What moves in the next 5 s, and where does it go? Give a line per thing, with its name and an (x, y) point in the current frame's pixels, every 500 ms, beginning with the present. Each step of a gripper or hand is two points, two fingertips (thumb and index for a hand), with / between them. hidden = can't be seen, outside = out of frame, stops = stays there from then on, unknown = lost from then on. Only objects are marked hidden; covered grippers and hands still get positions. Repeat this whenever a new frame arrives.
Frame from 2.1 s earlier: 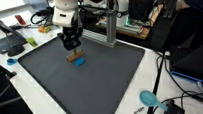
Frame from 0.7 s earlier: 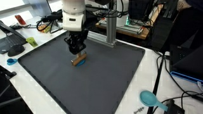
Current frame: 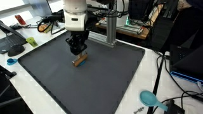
wooden roller with black mount: (80, 55) (82, 56) (87, 59) (89, 58) (84, 48) (79, 42) (77, 46) (76, 50) (75, 53) stops
human hand: (181, 5)/(178, 9) (182, 5)/(179, 9) (183, 5)/(180, 9) (187, 5)/(184, 9) (195, 6)/(193, 10) (201, 7)/(199, 10) (195, 6)/(192, 9) (189, 5)/(186, 8) (185, 4)/(183, 8) stops
gripper: (77, 50)/(83, 47) (79, 51)/(84, 47) (85, 54)/(91, 50) (84, 49)/(91, 46) (74, 32)/(83, 31) (73, 32)/(80, 33) (73, 33)/(79, 34) (72, 40)/(77, 42) (70, 44)/(75, 46) (70, 45)/(74, 47) (69, 45)/(74, 48)

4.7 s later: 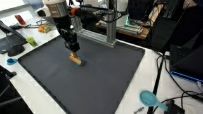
wooden roller with black mount: (75, 55) (75, 55) (75, 55) (76, 54) (77, 54) (82, 51) (82, 50) (81, 51) (79, 53) (78, 54) (77, 55)
gripper: (69, 45)/(74, 48) (69, 45)/(74, 48) (69, 46)/(73, 48) (69, 46)/(73, 48) (70, 46)/(74, 48) (75, 44)/(80, 46) (76, 43)/(80, 45) (72, 40)/(77, 42) (72, 44)/(76, 47) (72, 45)/(76, 48) (70, 46)/(74, 49)

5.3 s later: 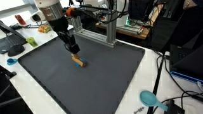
wooden roller with black mount: (76, 55) (76, 56) (75, 57) (73, 58) (71, 59) (68, 51) (74, 38) (82, 28) (88, 22) (93, 20) (96, 19)
gripper: (69, 47)/(74, 49) (69, 47)/(73, 50) (68, 48)/(73, 50) (67, 49)/(71, 51) (65, 50)/(69, 53) (60, 41)/(65, 43) (68, 24)/(74, 27) (79, 16)/(84, 18) (84, 11)/(89, 12) (89, 9)/(95, 10) (94, 8)/(99, 9)

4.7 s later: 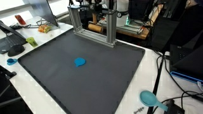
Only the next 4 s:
wooden roller with black mount: (95, 19) (97, 18) (99, 17) (100, 17) stops
human hand: (188, 5)/(186, 9) (187, 5)/(185, 8) (187, 4)/(184, 8) (186, 4)/(183, 8) (185, 4)/(182, 8) (186, 4)/(183, 8) (186, 4)/(183, 8) (186, 5)/(183, 9) (183, 6)/(180, 10)
gripper: (91, 9)/(97, 10) (96, 8)/(101, 9) (96, 8)/(101, 9) (97, 7)/(102, 8) (96, 6)/(104, 7) (94, 4)/(105, 6) outside/(102, 2) outside outside/(79, 0)

